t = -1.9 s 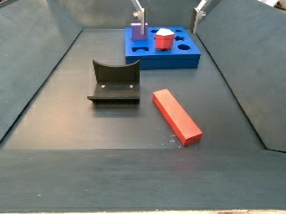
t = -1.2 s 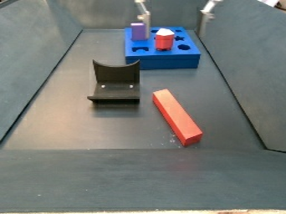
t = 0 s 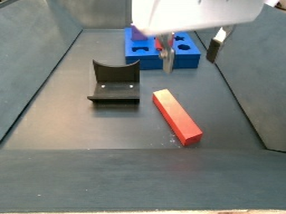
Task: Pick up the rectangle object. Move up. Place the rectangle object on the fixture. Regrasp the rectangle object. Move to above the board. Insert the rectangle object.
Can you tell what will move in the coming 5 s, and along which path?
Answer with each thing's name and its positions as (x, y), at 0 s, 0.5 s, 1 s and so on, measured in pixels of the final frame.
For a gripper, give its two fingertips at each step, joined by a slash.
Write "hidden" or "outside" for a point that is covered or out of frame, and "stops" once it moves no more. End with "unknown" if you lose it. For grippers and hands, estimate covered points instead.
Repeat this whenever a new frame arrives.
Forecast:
red rectangular block: (177, 117) (177, 117) (177, 117) (177, 117) (178, 116) (178, 116) (182, 113) (184, 110) (183, 104) (187, 91) (190, 77)
gripper: (170, 70)/(208, 61) (170, 90)/(202, 79) (171, 106)/(200, 94) (172, 117)/(199, 105) (172, 123)/(198, 111) (172, 123)/(198, 112) (181, 118)/(193, 113) (180, 117)/(192, 111) (179, 111)/(191, 106) (182, 99)/(194, 94) (184, 84)/(198, 80)

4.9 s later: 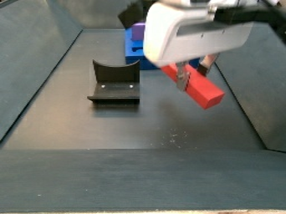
red rectangular block: (189, 81) (195, 61) (198, 43) (188, 31) (173, 27) (157, 23) (141, 18) (129, 19) (124, 29) (119, 39) (116, 53)
gripper: (183, 88)/(196, 84) (188, 69)/(202, 65) (192, 48)/(208, 45) (175, 38)/(193, 36) (160, 32)/(178, 31) (147, 29)/(165, 28) (132, 22)/(149, 23) (119, 19)/(136, 20) (108, 18)/(125, 19) (109, 39)/(125, 39) (109, 64)/(123, 64)

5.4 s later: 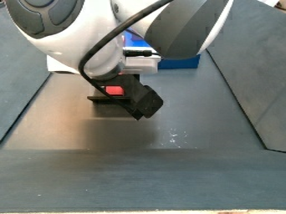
gripper: (109, 72)/(123, 72) (98, 66)/(130, 66) (93, 43)/(129, 43) (89, 15)/(126, 14) outside outside outside outside outside outside (96, 16)/(132, 14)

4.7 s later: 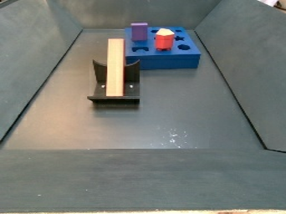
red rectangular block: (115, 67) (115, 67) (116, 67) (117, 59) (121, 40) (130, 25) (140, 10) (145, 0) hidden hidden (158, 1)
gripper: outside (98, 28)/(132, 26) (100, 50)/(132, 49) (109, 47)/(124, 46) (110, 20)/(126, 21) outside outside outside outside outside outside

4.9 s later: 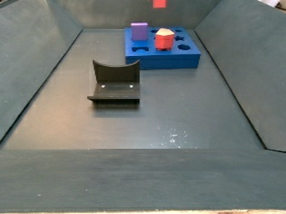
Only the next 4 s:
red rectangular block: (160, 1) (150, 1) (142, 5) (134, 9) (131, 11) (136, 11) (141, 13) (142, 16) (142, 18)
gripper: outside outside outside outside outside outside outside (136, 7)/(146, 7) (136, 10)/(146, 10)

